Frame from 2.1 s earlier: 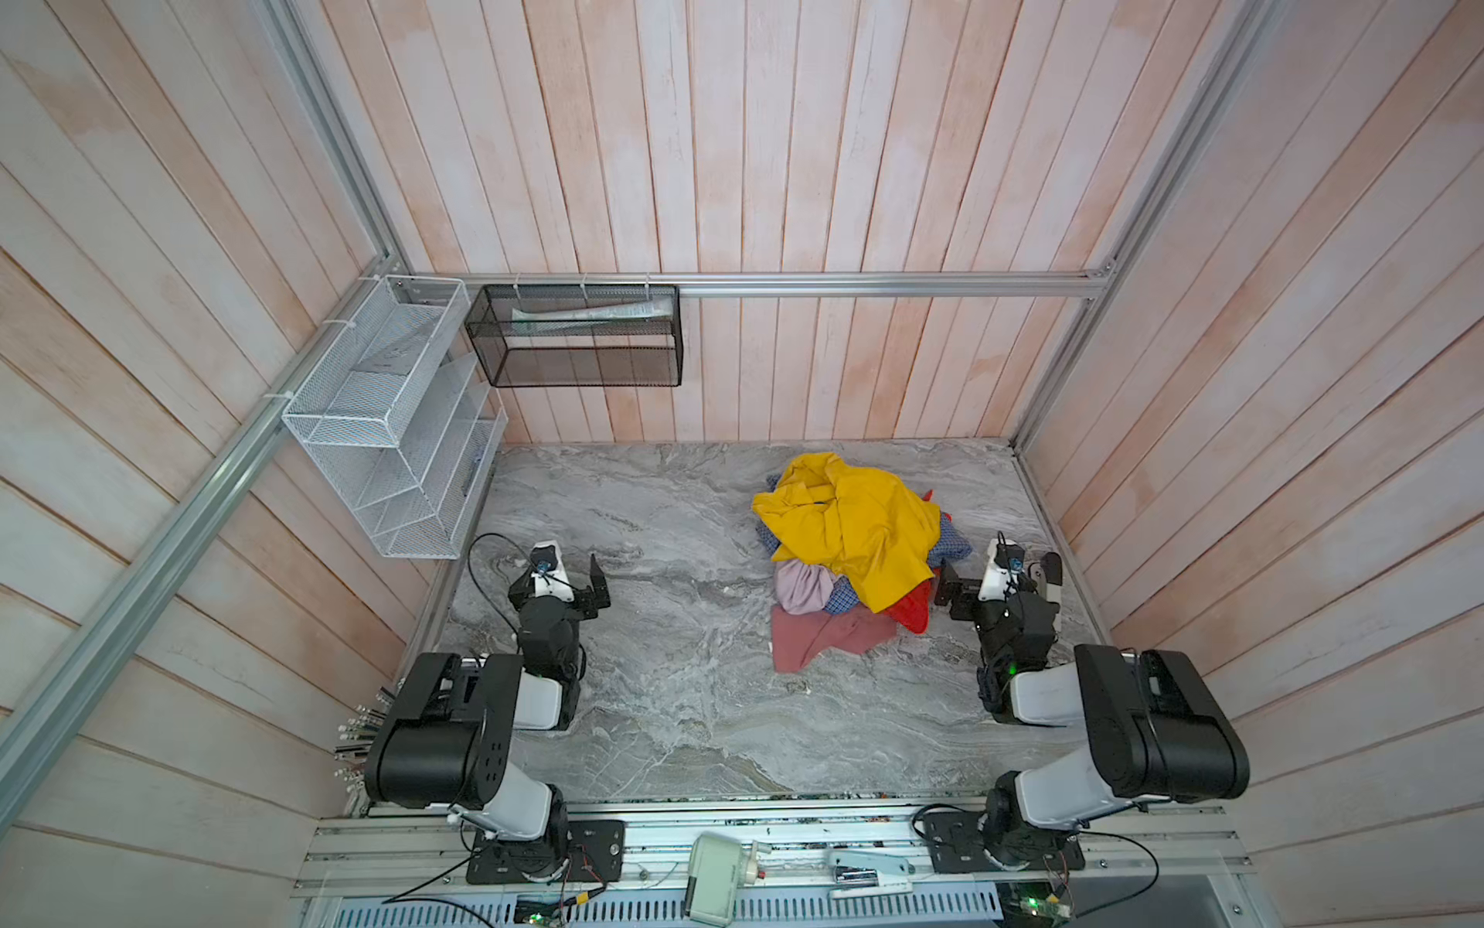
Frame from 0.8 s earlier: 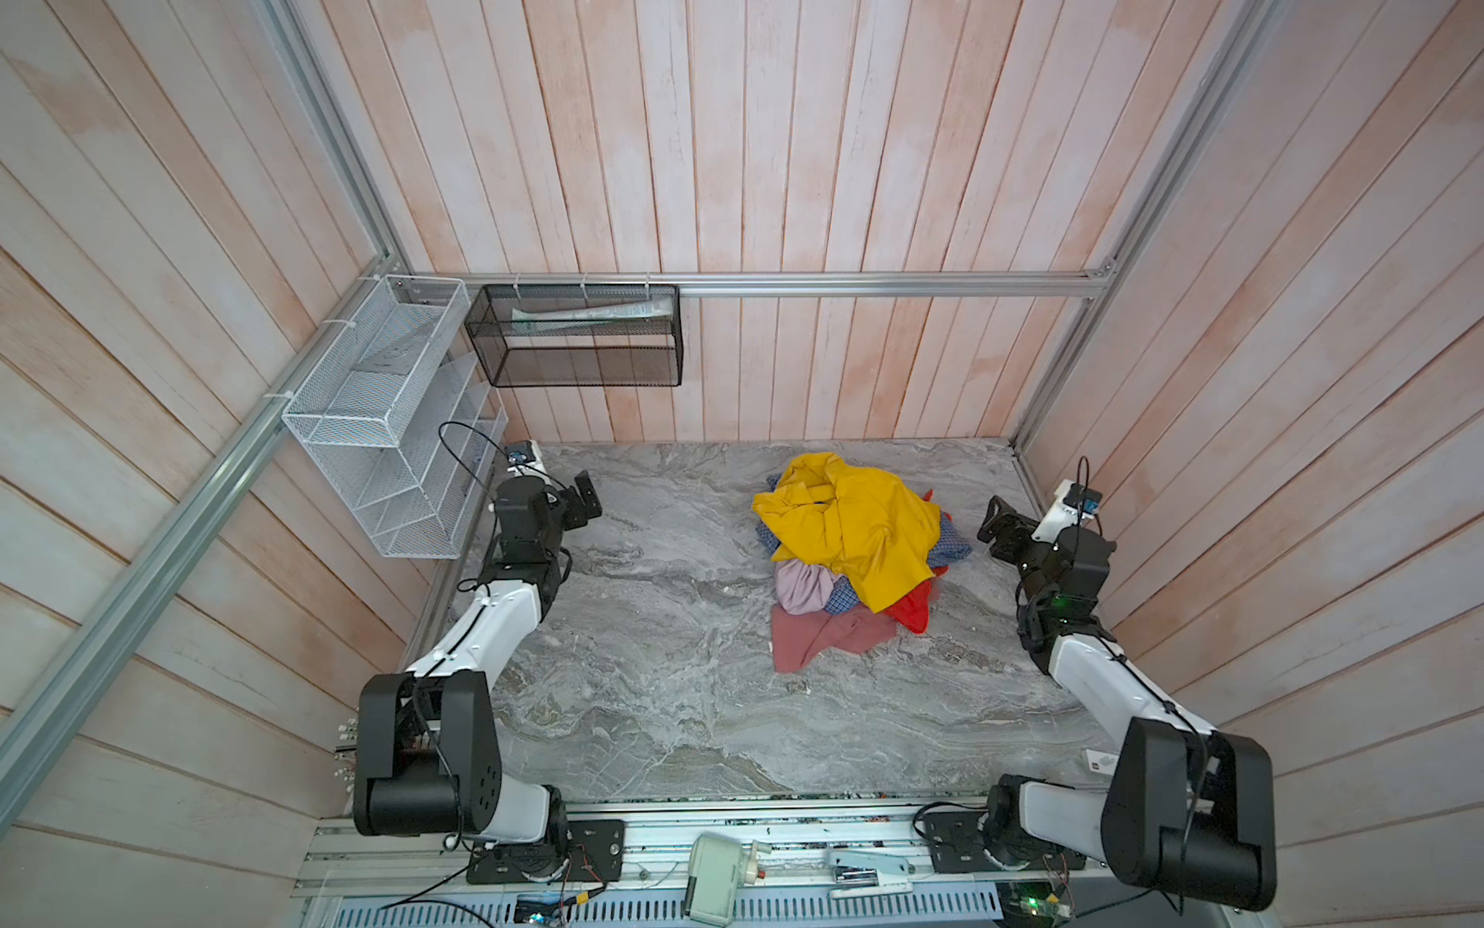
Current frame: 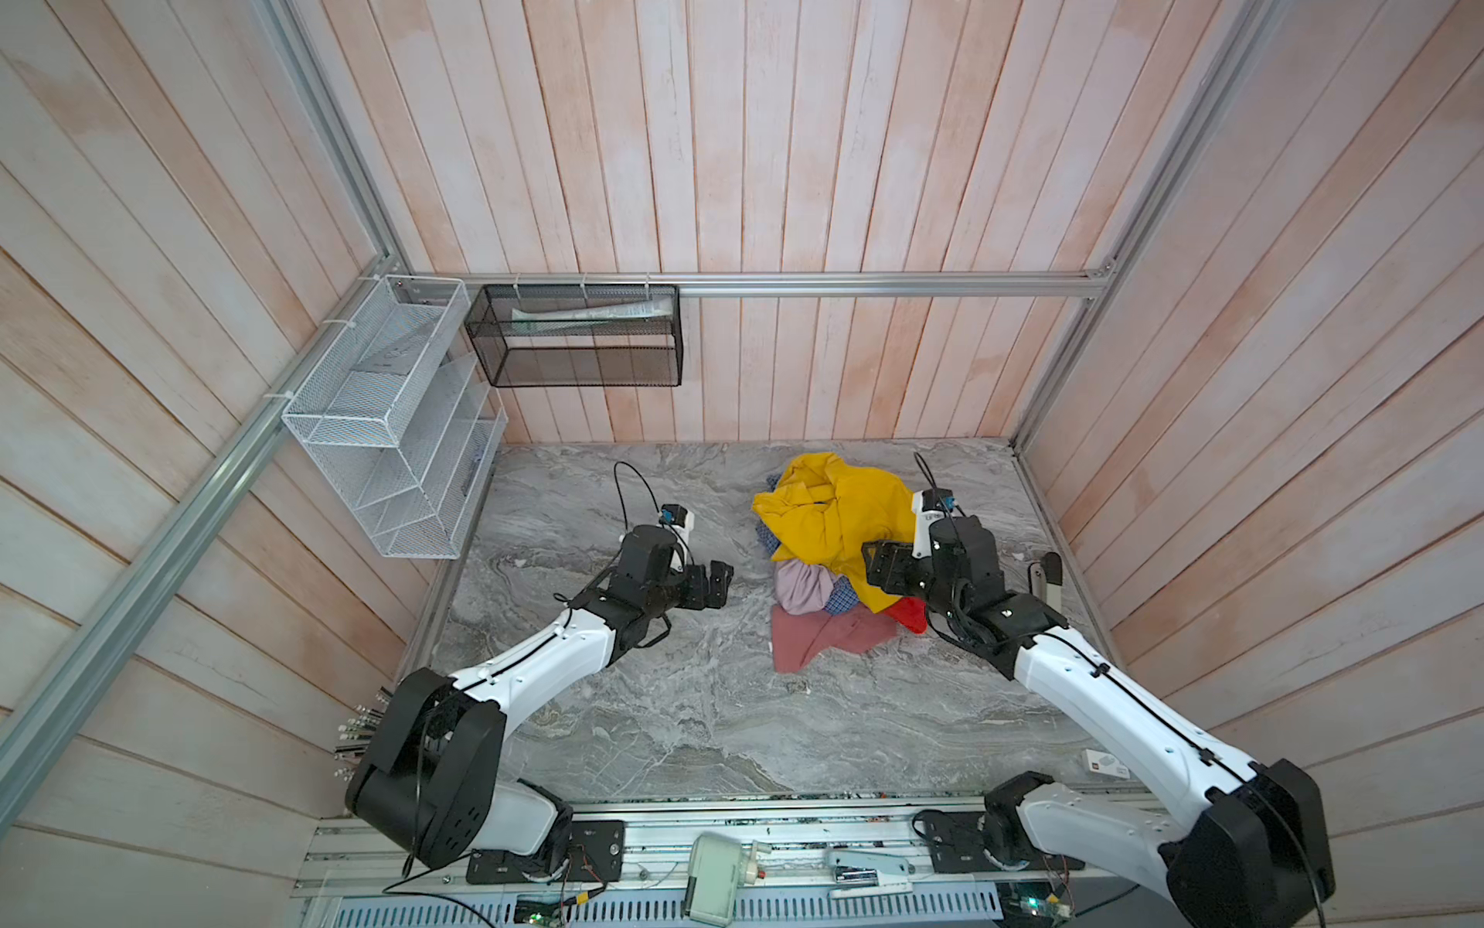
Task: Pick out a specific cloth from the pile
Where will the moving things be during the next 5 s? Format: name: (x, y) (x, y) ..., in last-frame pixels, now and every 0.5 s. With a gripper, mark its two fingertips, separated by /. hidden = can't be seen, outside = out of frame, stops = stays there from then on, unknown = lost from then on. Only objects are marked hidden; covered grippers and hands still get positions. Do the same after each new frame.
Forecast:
light pink cloth: (805, 582) (805, 582) (805, 582) (805, 582) (805, 582) (807, 576) (812, 559) (810, 539) (805, 521) (796, 501) (777, 486)
left gripper: (707, 559)/(730, 566) (756, 582)/(777, 599) (786, 580)/(802, 594) (791, 580)/(802, 592) (794, 575)/(801, 582) (804, 556)/(811, 561) (813, 535)/(820, 540) (807, 516)/(814, 523) (795, 494)/(801, 501) (775, 459)/(782, 466) (744, 425)/(751, 432)

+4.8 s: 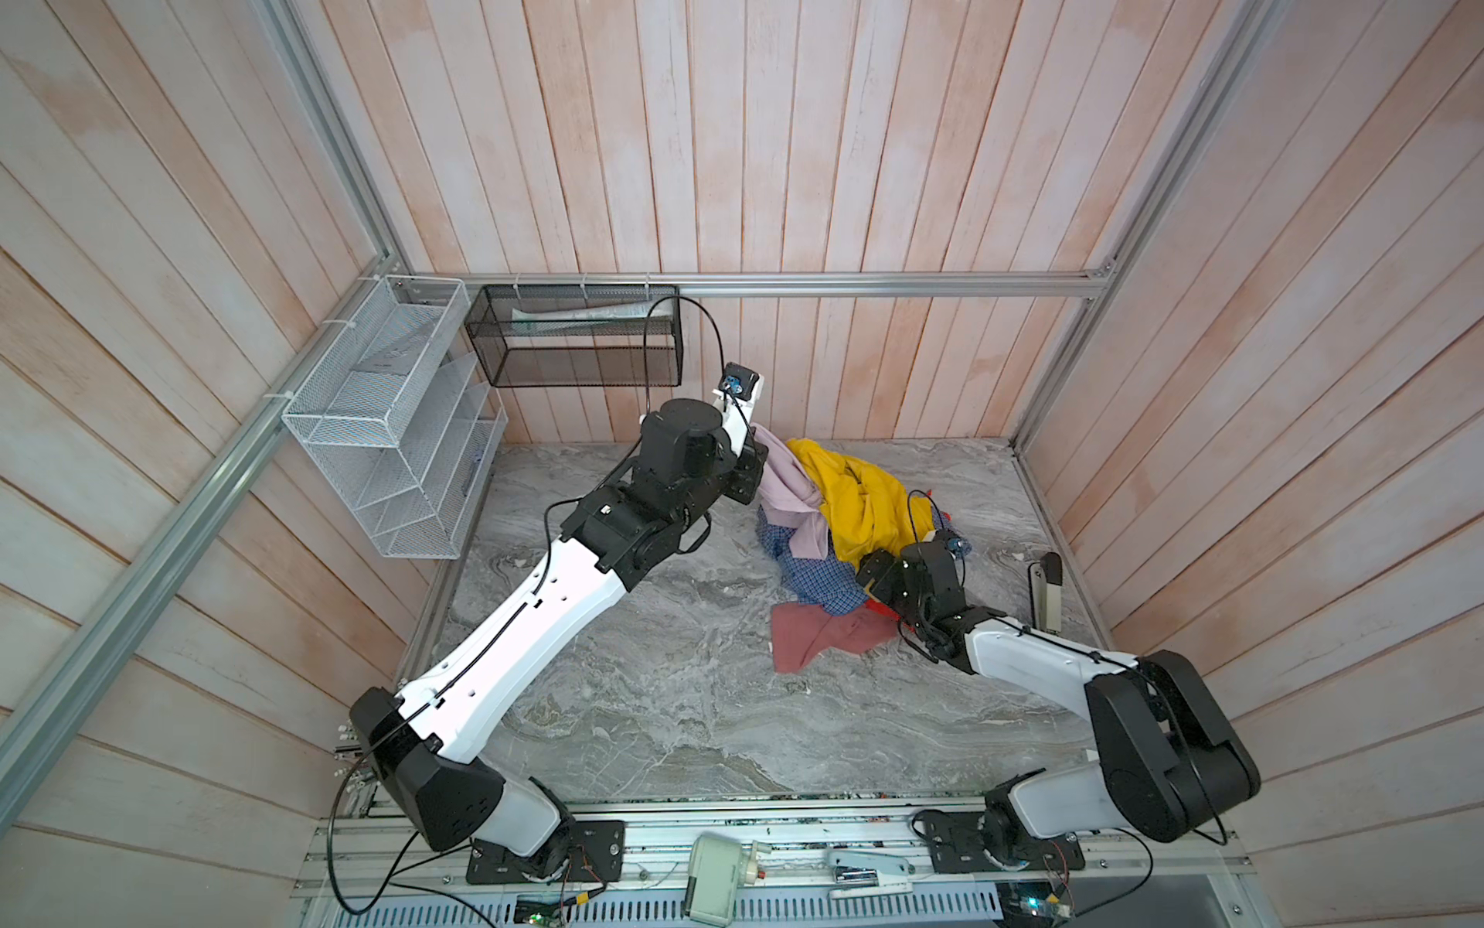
light pink cloth: (788, 492) (754, 473) (693, 464) (591, 520) (606, 507) (602, 511) (599, 537) (605, 552) stops
yellow cloth: (863, 508) (858, 510) (844, 522) stops
left gripper: (758, 436)/(765, 443) (714, 401)/(721, 411) (658, 348)/(665, 357) (610, 332)/(617, 341) (597, 383)/(604, 390) (585, 428)/(592, 435) (599, 475)/(606, 480) (601, 534)/(610, 539) (583, 568)/(599, 577) (602, 534)/(608, 562) (650, 534)/(647, 569)
right gripper: (863, 559)/(874, 552) (863, 564)/(874, 557) (863, 564)/(874, 557) (865, 564)/(876, 557) (879, 555)/(894, 544) (888, 549)/(904, 536) stops

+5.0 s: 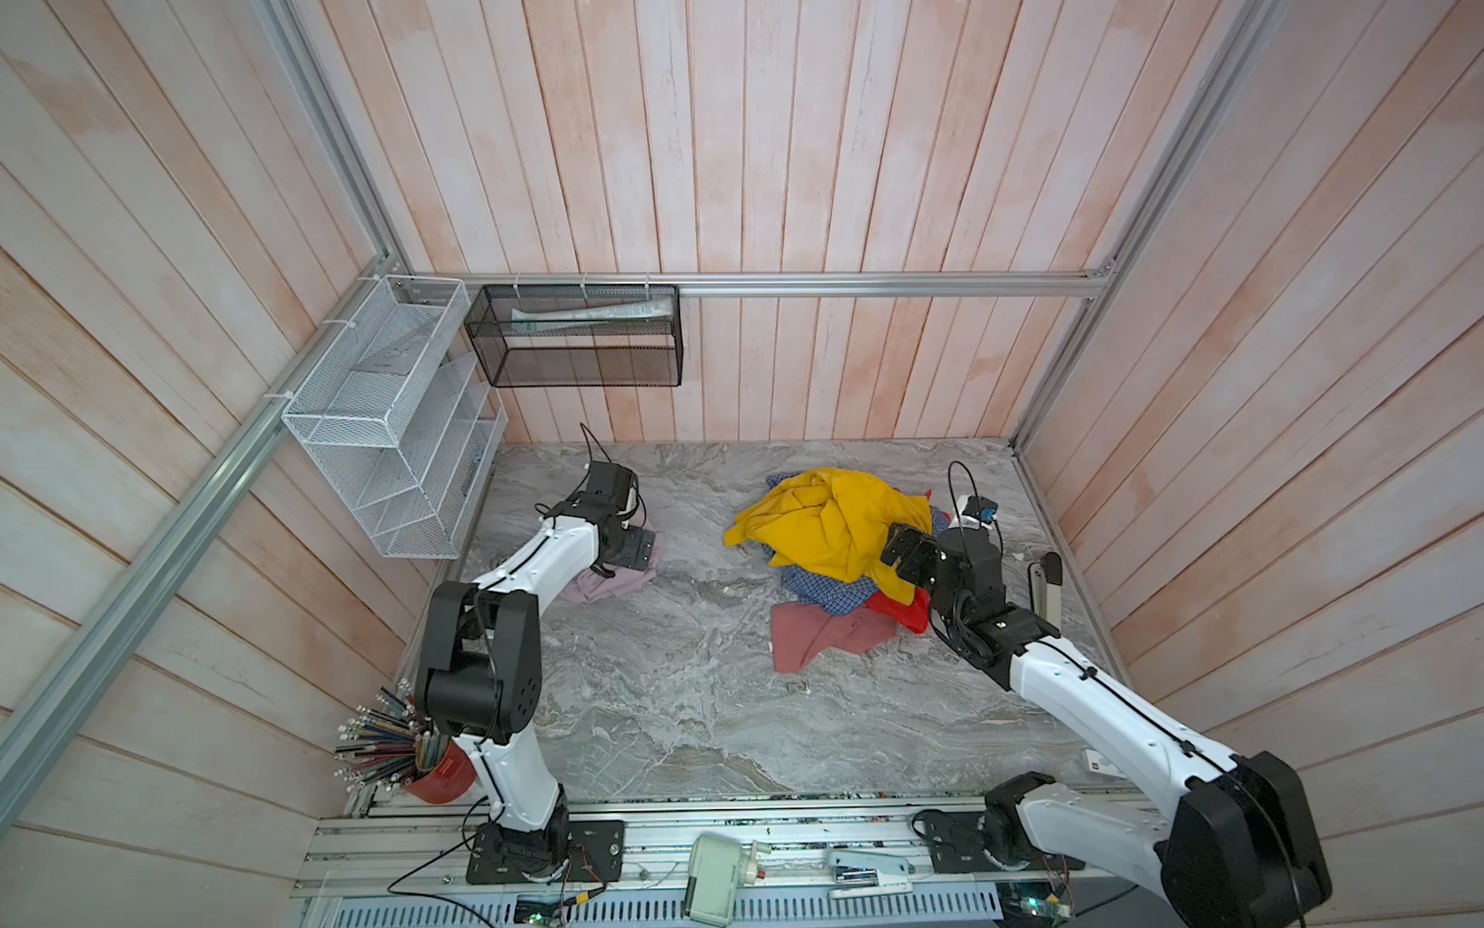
light pink cloth: (608, 552) (609, 552) (610, 552) (608, 548) (606, 529) (605, 510) (609, 513) (617, 517) stops
left gripper: (649, 534)/(647, 568) (656, 540)/(650, 572) (657, 548)/(652, 572) (652, 540)/(647, 553) (641, 508)/(642, 515) (634, 479)/(641, 485) (634, 502)/(641, 511) (631, 514)/(649, 535) (618, 511)/(659, 544) (604, 502)/(657, 539) (590, 498)/(654, 536)
right gripper: (886, 538)/(904, 524) (887, 540)/(906, 526) (889, 541)/(908, 527) (893, 538)/(913, 525) (895, 536)/(916, 524) (895, 536)/(917, 524) (899, 532)/(924, 523) (902, 529)/(931, 522) (908, 525)/(941, 520) (922, 521)/(966, 520) (939, 516)/(994, 520)

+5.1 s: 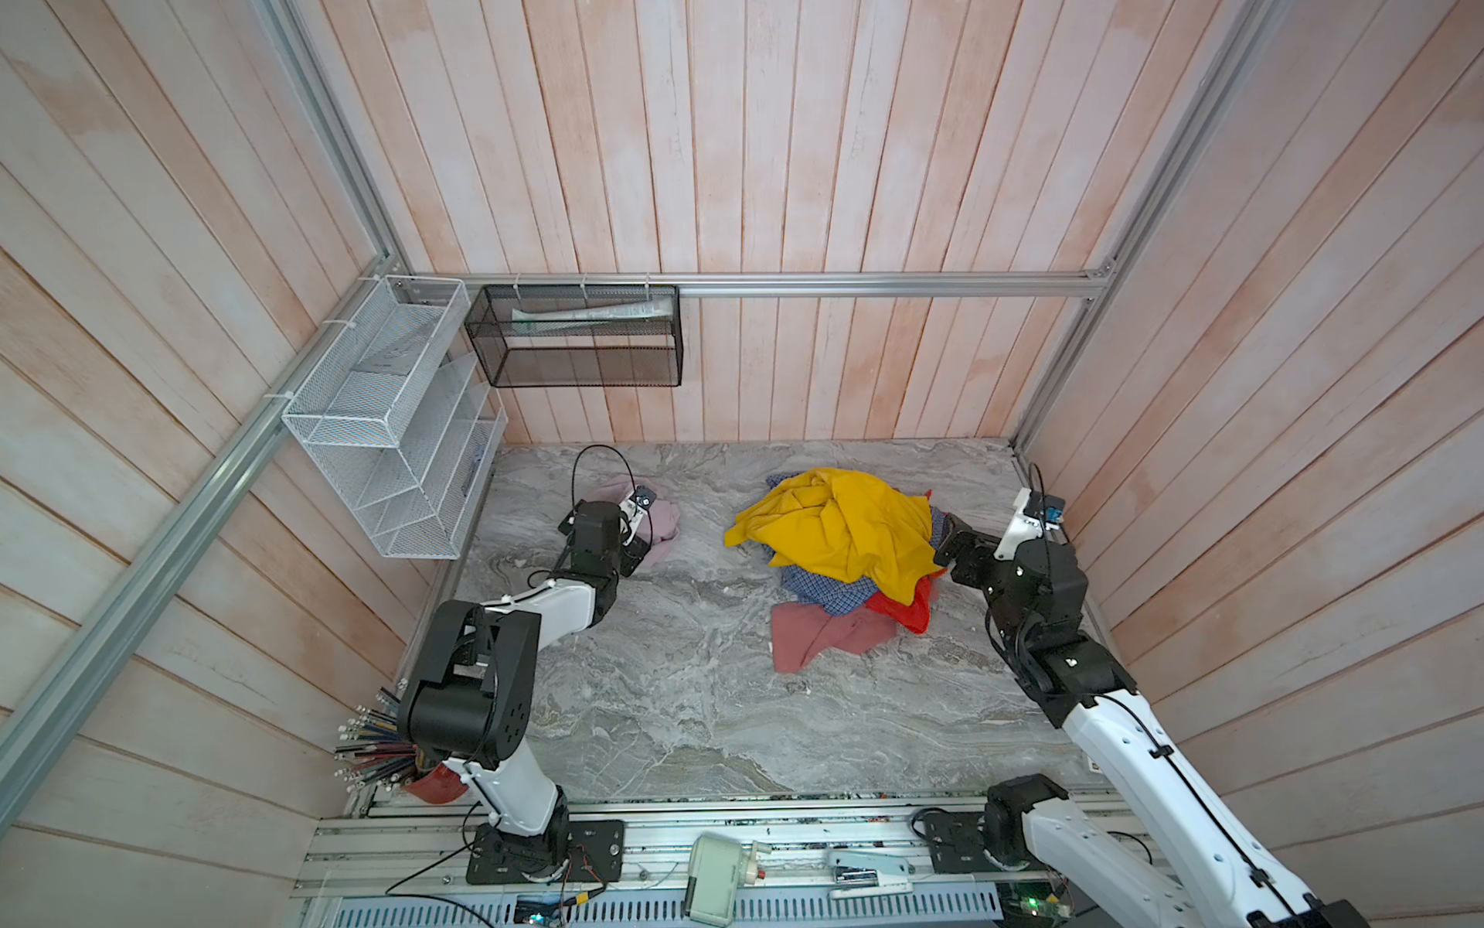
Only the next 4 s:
left gripper: (587, 501)/(654, 538) (578, 518)/(651, 549) (560, 525)/(634, 545) (530, 544)/(602, 545) (510, 563)/(581, 553) (509, 571)/(577, 559) (508, 578)/(573, 565) (510, 576)/(576, 562) (521, 562)/(587, 556)
right gripper: (944, 515)/(999, 520) (949, 523)/(1011, 526) (952, 532)/(1018, 534) (958, 551)/(1027, 551) (959, 570)/(1031, 567) (954, 565)/(1026, 563) stops

